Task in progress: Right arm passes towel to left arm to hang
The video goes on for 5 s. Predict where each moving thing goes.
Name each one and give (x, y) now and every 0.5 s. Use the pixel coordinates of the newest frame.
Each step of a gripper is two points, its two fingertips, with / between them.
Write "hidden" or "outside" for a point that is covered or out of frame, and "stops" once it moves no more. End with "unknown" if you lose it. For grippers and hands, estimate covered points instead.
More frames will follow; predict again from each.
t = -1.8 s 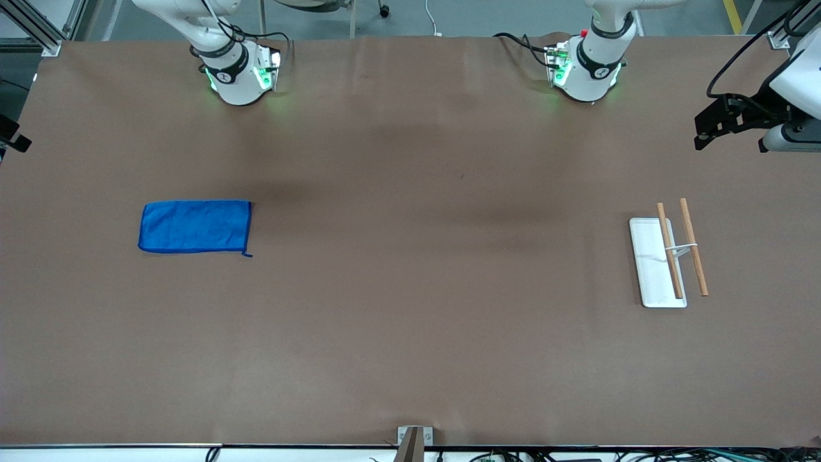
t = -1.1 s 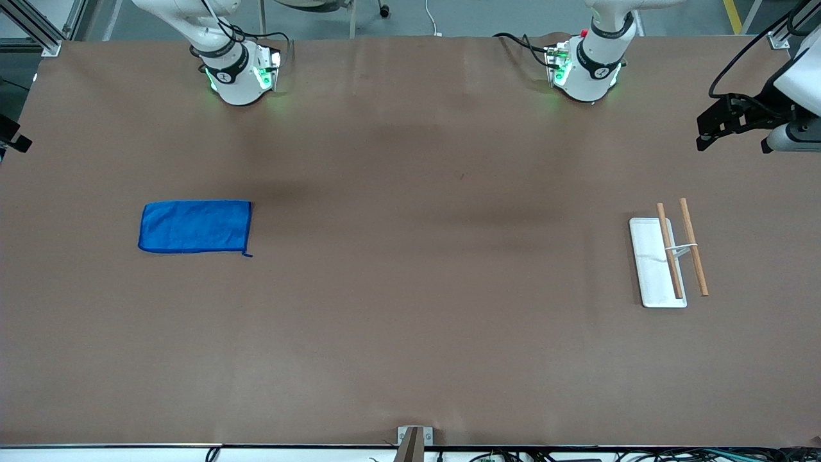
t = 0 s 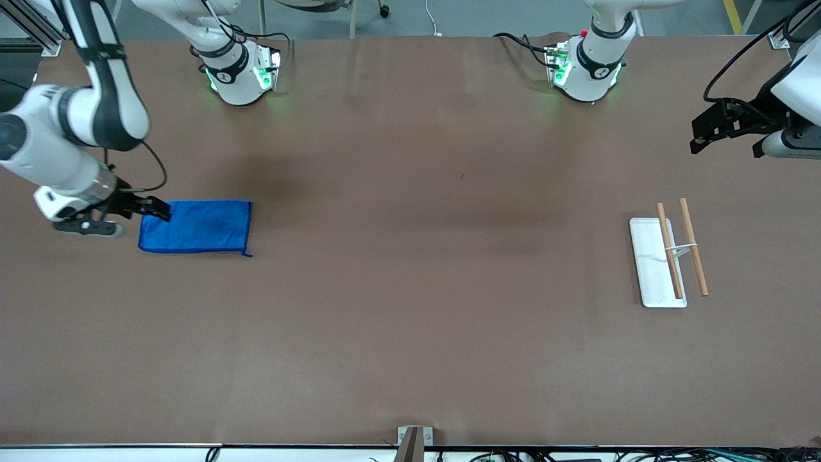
blue towel: (195, 227) (195, 227) (195, 227) (195, 228) (205, 228) (228, 226) (250, 225) (308, 209) (391, 180) (438, 151) (449, 144)
robot's left gripper: (695, 149)/(752, 152) (694, 149)/(751, 153) (683, 150)/(740, 156) (684, 150)/(740, 156) (686, 150)/(742, 156) (685, 150)/(742, 156) (685, 150)/(741, 156) (607, 152)/(645, 168) (544, 181)/(546, 198) (493, 180)/(480, 189) (492, 160)/(470, 163)
robot's right gripper: (131, 215)/(167, 218) (160, 227)/(192, 227) (168, 226)/(196, 226) (173, 228)/(197, 228) (184, 222)/(188, 222) (161, 215)/(163, 215) (208, 222)/(209, 222) (309, 209)/(311, 209) (386, 177)/(387, 176) (436, 146)/(437, 145) (450, 137)/(450, 136)

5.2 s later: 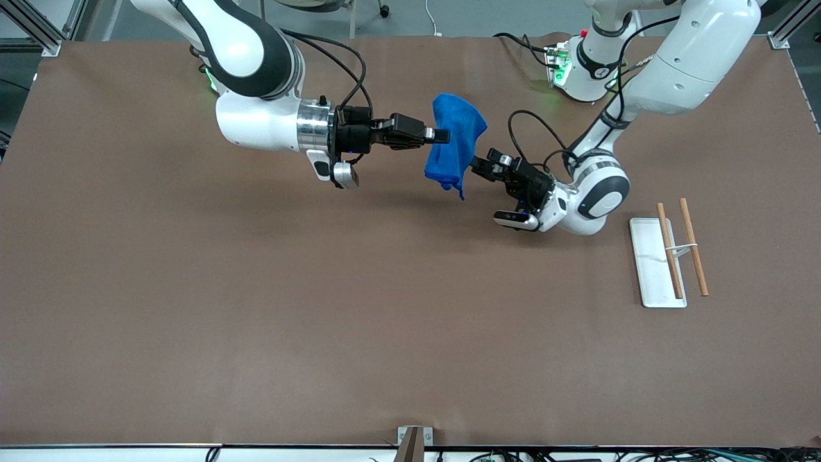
blue towel: (454, 141) (455, 143) (464, 159) (481, 196) (498, 233) (545, 243) (598, 247) (646, 251) (665, 248) (683, 245) (687, 248)
robot's left gripper: (488, 152)/(463, 154) (477, 147)/(459, 149) (481, 157)/(479, 157) (492, 173)/(491, 173) (499, 217)/(499, 217) (535, 240)/(535, 240) (606, 241)/(606, 240) (671, 237)/(671, 237) (692, 233)/(693, 232) (722, 229)/(723, 229) (738, 244)/(739, 244)
robot's right gripper: (451, 136)/(451, 136) (451, 136)/(451, 136) (450, 137)/(451, 136) (447, 146)/(447, 145) (400, 187)/(411, 176) (288, 240)/(312, 227) (168, 248)/(205, 243) (45, 212)/(90, 218) outside/(9, 159) outside/(19, 166) outside/(36, 169)

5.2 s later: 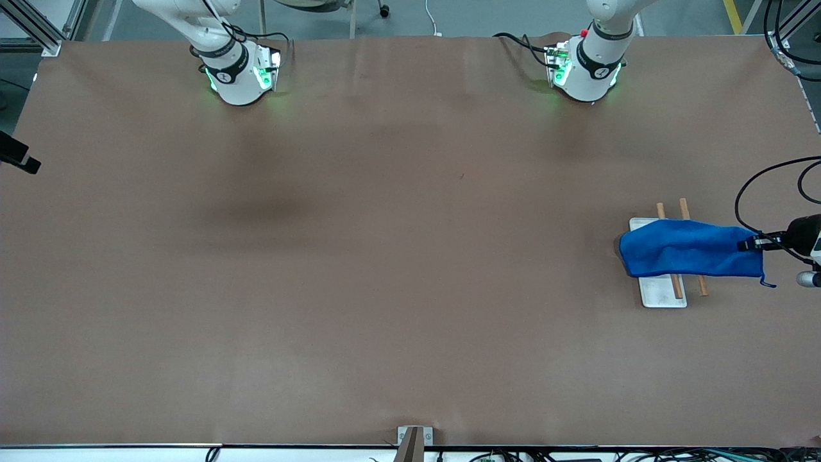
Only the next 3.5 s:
blue towel: (689, 249) (687, 248) (670, 248) stops
robot's left gripper: (740, 247)/(741, 247) (742, 245)/(748, 245) (742, 254)/(773, 253) (746, 240)/(792, 236) (750, 197)/(805, 198) (740, 147)/(803, 150) (710, 126)/(769, 129) (697, 134)/(754, 138)

